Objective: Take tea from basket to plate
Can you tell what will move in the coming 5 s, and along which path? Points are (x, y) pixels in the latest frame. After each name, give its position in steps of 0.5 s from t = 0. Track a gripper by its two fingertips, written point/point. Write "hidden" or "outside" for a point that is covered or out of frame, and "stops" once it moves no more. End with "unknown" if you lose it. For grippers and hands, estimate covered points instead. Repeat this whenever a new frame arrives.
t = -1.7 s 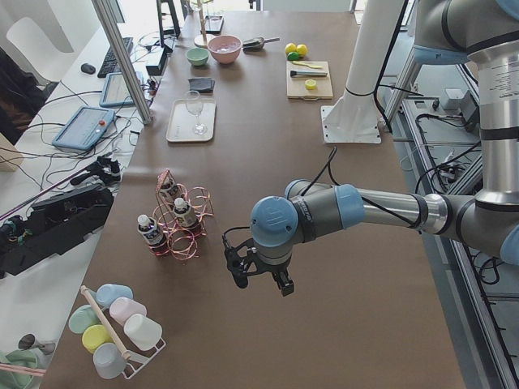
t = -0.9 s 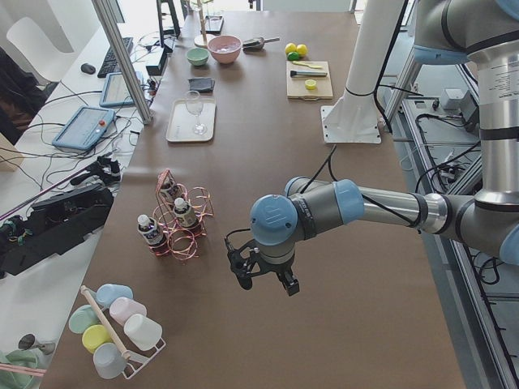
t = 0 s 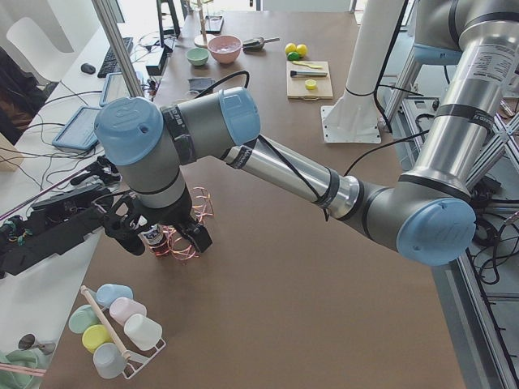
robot's left gripper: (200, 250)/(172, 224) (165, 242)/(138, 220) (151, 224)/(130, 204) (153, 204)/(133, 187) (155, 203)/(133, 188) (160, 202)/(136, 189) (167, 200)/(144, 188) (168, 193)/(148, 183) (171, 184)/(155, 178) (173, 191)/(158, 185) (170, 192)/(159, 188)
robot's right gripper: (249, 4)/outside (249, 6)/(248, 2) (246, 7)/(238, 5) (244, 14)/(234, 12) (243, 23)/(231, 21) (244, 31)/(232, 30) (242, 39)/(228, 36) (238, 44)/(225, 41) (244, 50)/(230, 48) (257, 54)/(241, 52) (261, 55)/(244, 54)

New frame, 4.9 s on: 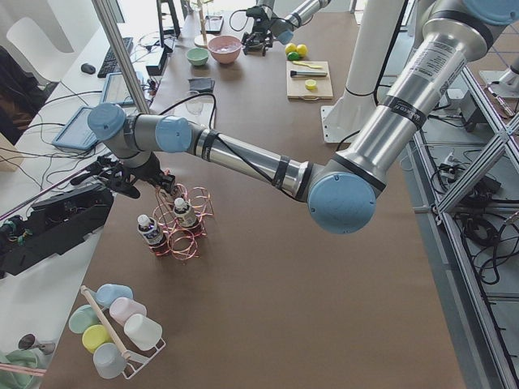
copper wire basket: (182, 220) (182, 220) (182, 220) (181, 220) (181, 216) (182, 205) (187, 187) (198, 159) (208, 130) (215, 118) (221, 113)
tea bottle with white cap: (171, 193) (171, 193) (171, 193) (171, 192) (170, 187) (174, 176) (180, 159) (189, 133) (198, 108) (205, 98) (211, 94)
tea bottle with white cap: (152, 235) (152, 235) (152, 235) (152, 235) (152, 230) (155, 217) (163, 198) (176, 169) (190, 140) (199, 128) (206, 123)
tea bottle with white cap: (187, 216) (187, 216) (187, 216) (187, 216) (186, 212) (190, 200) (196, 181) (206, 153) (217, 125) (224, 113) (230, 109)
robot's left gripper: (170, 192)/(159, 188) (166, 191)/(157, 188) (165, 192)/(155, 188) (163, 190)/(154, 186) (160, 184)/(155, 181) (166, 158)/(161, 156) (183, 128)/(177, 126) (195, 107)/(189, 106) (201, 87)/(195, 86) (207, 76)/(202, 75) (213, 73)/(207, 72)
robot's right gripper: (261, 54)/(244, 53) (263, 56)/(246, 55) (265, 58)/(248, 57) (266, 59)/(249, 59) (268, 60)/(251, 60) (269, 59)/(252, 59) (270, 59)/(253, 59) (272, 59)/(255, 60) (274, 59)/(258, 61) stops

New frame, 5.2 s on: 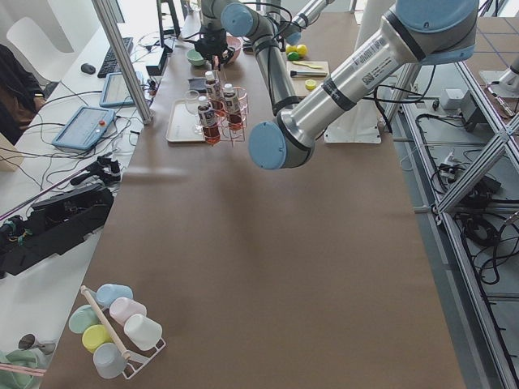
copper wire basket: (223, 111) (228, 108) (236, 104) (257, 100) (261, 103) (265, 107) stops
tea bottle with white cap: (214, 92) (219, 89) (226, 87) (244, 86) (249, 88) (253, 91) stops
tea bottle with white cap: (208, 121) (214, 116) (223, 111) (246, 109) (250, 111) (254, 114) stops
tea bottle with white cap: (232, 107) (238, 104) (245, 100) (265, 93) (269, 96) (273, 100) stops
robot's left gripper: (218, 71)/(213, 70) (227, 64)/(222, 63) (240, 59)/(235, 58) (249, 58)/(244, 57) (255, 63)/(250, 62) (257, 67)/(253, 67) (258, 68)/(253, 68) (260, 69)/(255, 69) stops
robot's right gripper: (276, 60)/(260, 62) (277, 60)/(261, 62) (277, 61)/(262, 62) (277, 62)/(261, 63) (277, 61)/(261, 63) (277, 61)/(261, 62) (275, 59)/(259, 61) (271, 54)/(255, 55) (268, 53)/(251, 54) (266, 56)/(249, 57) (265, 62)/(249, 62)

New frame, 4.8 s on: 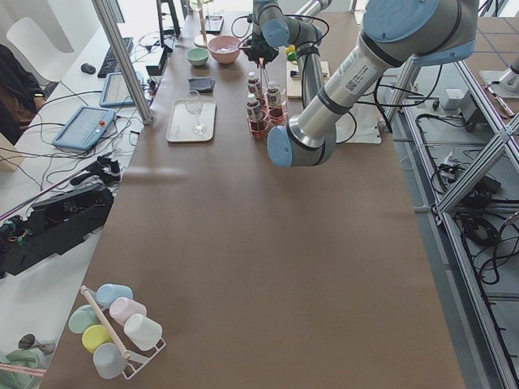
tea bottle with white cap: (255, 92) (255, 92) (255, 92) (253, 92) (253, 92) (254, 92) (255, 91) (254, 84) (252, 72) (250, 59) (236, 58)
robot's right gripper: (265, 59)/(248, 60) (266, 66)/(249, 66) (262, 70)/(246, 69) (260, 73)/(244, 71) (258, 75)/(243, 73) (257, 76)/(243, 74) (253, 76)/(248, 75) (256, 73)/(250, 72) (253, 59)/(247, 59) (248, 37)/(242, 37) (239, 28)/(233, 27)

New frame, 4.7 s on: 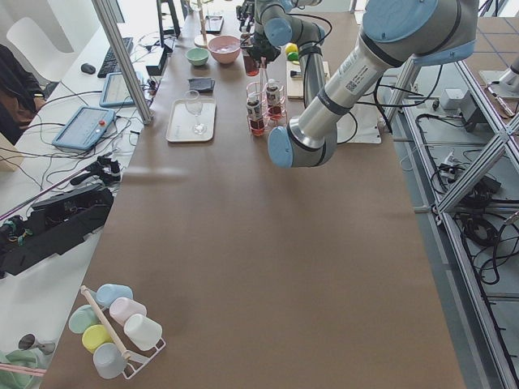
copper wire basket: (266, 107) (264, 122) (263, 137) (254, 155) (231, 182) (208, 209) (188, 221) (171, 227) (165, 239) stops
tea bottle with white cap: (250, 55) (229, 60) (208, 65) (194, 72) (193, 81) (193, 89) stops
tea bottle with white cap: (255, 114) (251, 131) (247, 147) (235, 167) (208, 196) (181, 225) (160, 240) (141, 246) (134, 259) (132, 264) (130, 259)
tea bottle with white cap: (274, 100) (273, 116) (271, 131) (262, 150) (239, 178) (216, 206) (196, 220) (178, 227) (172, 239) stops
robot's left gripper: (264, 68)/(259, 68) (258, 72)/(253, 71) (264, 87)/(259, 86) (249, 115)/(243, 113) (219, 152)/(212, 151) (189, 187)/(182, 185) (164, 206)/(158, 204) (151, 206)/(145, 204) (140, 217)/(134, 215) (136, 221)/(130, 219) (138, 228)/(119, 221)
robot's right gripper: (245, 31)/(239, 31) (233, 30)/(228, 29) (209, 42)/(204, 39) (188, 58)/(183, 54) (187, 71)/(183, 68) (191, 78)/(186, 75) (191, 79)/(187, 76) (194, 79)/(185, 72) (198, 77)/(188, 70) (217, 72)/(205, 66) (240, 62)/(227, 59)

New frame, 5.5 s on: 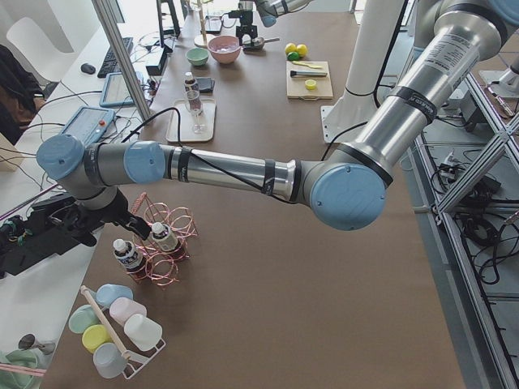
robot's left gripper: (145, 237)/(120, 224) (174, 251)/(155, 230) (214, 249)/(207, 222) (229, 255)/(236, 227) (218, 251)/(234, 228) (220, 249)/(236, 227) (228, 259)/(245, 237) (233, 265)/(250, 243) (232, 250)/(239, 224) (231, 240)/(238, 215) (231, 246)/(244, 222)
robot's right gripper: (250, 46)/(239, 46) (249, 29)/(245, 28) (259, 24)/(258, 20) (253, 11)/(257, 4) (253, 8)/(257, 0) (250, 6)/outside (251, 7)/outside (254, 10)/(257, 3) stops

